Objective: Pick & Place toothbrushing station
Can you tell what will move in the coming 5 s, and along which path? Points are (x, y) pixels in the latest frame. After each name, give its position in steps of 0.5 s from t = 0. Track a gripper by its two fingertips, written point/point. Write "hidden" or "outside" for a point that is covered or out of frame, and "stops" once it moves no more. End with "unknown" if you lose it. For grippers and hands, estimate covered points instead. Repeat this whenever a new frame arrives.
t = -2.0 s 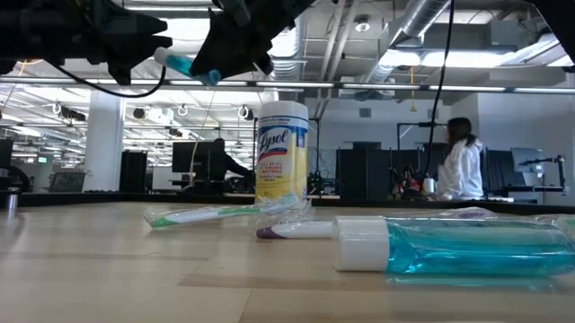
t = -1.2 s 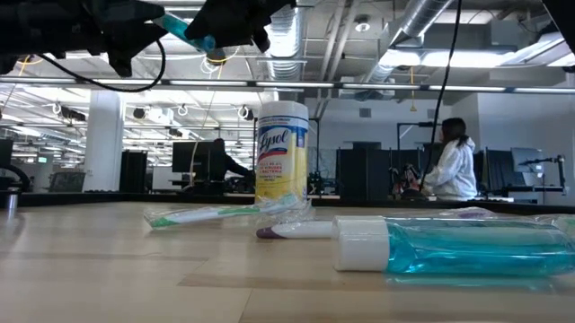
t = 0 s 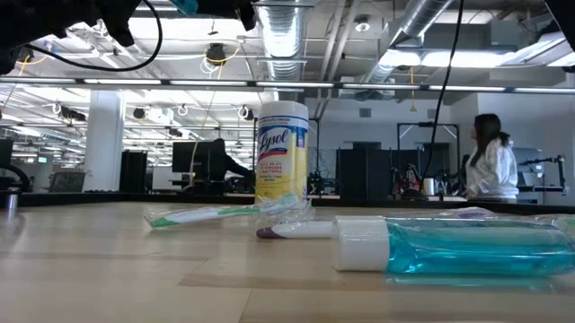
blue mouthwash bottle: (176, 1) (176, 1) (176, 0) (177, 3) (171, 1) (144, 1) hidden hidden hidden hidden hidden
robot's right gripper: outside/(176, 8) outside/(176, 9) outside/(174, 6) (169, 0)/(180, 18) (183, 15)/(191, 38) (203, 38)/(208, 58) (210, 45)/(214, 63) stops

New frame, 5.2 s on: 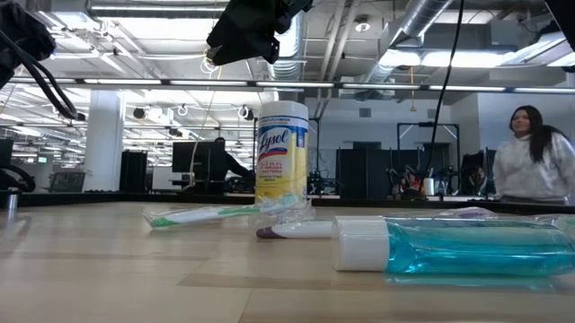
robot's left gripper: outside outside outside outside outside outside outside outside (35, 16)/outside (126, 46)/(104, 14) (159, 41)/(143, 11)
robot's right gripper: (210, 46)/(214, 63) (210, 47)/(214, 62) (210, 47)/(214, 63) (210, 47)/(214, 63) (210, 47)/(214, 63) (210, 47)/(214, 62) (210, 47)/(214, 62) (210, 47)/(214, 63) (288, 103)/(289, 113) (372, 144)/(364, 149) (427, 119)/(405, 132)

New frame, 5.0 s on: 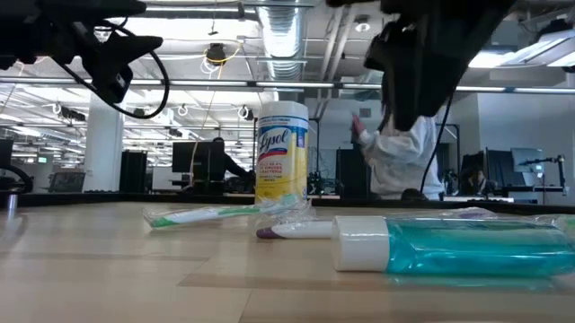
blue mouthwash bottle: (456, 246) (456, 246) (456, 246) (456, 246) (456, 246) (456, 246) (445, 244) (431, 241) (404, 220) (312, 150) (212, 55)
robot's left gripper: (159, 41)/(143, 11) (160, 34)/(144, 4) (160, 32)/(144, 2) (160, 34)/(144, 3) (159, 31)/outside (159, 29)/outside (159, 29)/outside (159, 29)/outside (159, 29)/outside (158, 29)/outside outside
robot's right gripper: (427, 119)/(405, 132) (516, 67)/(469, 103) outside/(509, 99) (530, 104)/(482, 126) (556, 198)/(501, 193) (553, 221)/(495, 211) (573, 318)/(503, 281) (549, 306)/(491, 274) (516, 287)/(488, 272) (387, 192)/(378, 189) (246, 81)/(252, 85)

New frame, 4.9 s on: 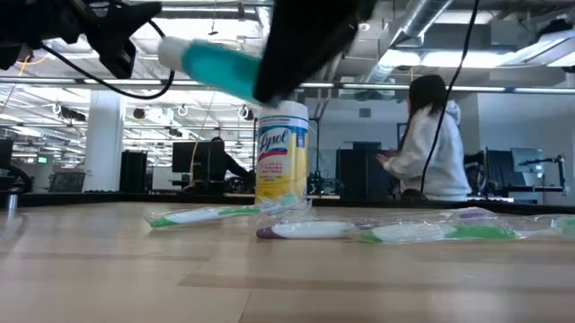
blue mouthwash bottle: (224, 70) (175, 9) (169, 0) hidden hidden hidden hidden hidden hidden hidden hidden
robot's left gripper: (158, 5)/outside outside outside outside outside outside outside outside outside outside outside
robot's right gripper: (268, 103)/(272, 106) (188, 26)/(197, 34) outside/(168, 4) outside outside outside/(159, 5) outside/(177, 8) outside/(181, 9) outside/(182, 11) stops

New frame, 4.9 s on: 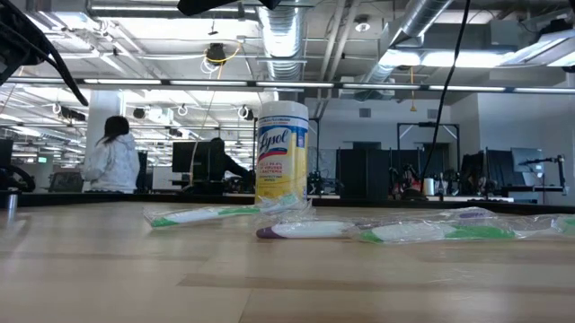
robot's left gripper: outside outside outside outside (20, 61)/outside (95, 73)/(81, 54) (125, 71)/(115, 52) (129, 56)/(118, 36) (132, 50)/(121, 30) stops
robot's right gripper: outside/(184, 12) outside/(185, 14) outside/(186, 15) outside/(187, 15) (206, 25)/(216, 43) (322, 141)/(318, 141) (457, 179)/(438, 168) outside outside outside outside

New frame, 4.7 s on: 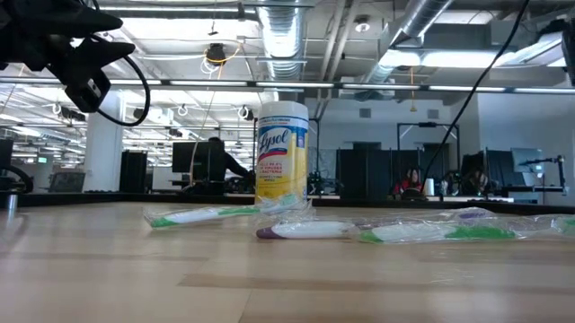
wrapped orange and white toothbrush: hidden hidden (526, 92) (406, 62) (276, 29) (258, 27) (258, 27) (256, 27) (256, 27) (235, 22) (181, 7)
robot's left gripper: (131, 48)/(120, 27) (131, 47)/(120, 26) (131, 47)/(120, 26) (132, 33)/(121, 12) (135, 11)/outside outside outside outside outside outside outside
robot's right gripper: outside outside outside (332, 1)/(332, 1) outside outside outside outside outside outside outside

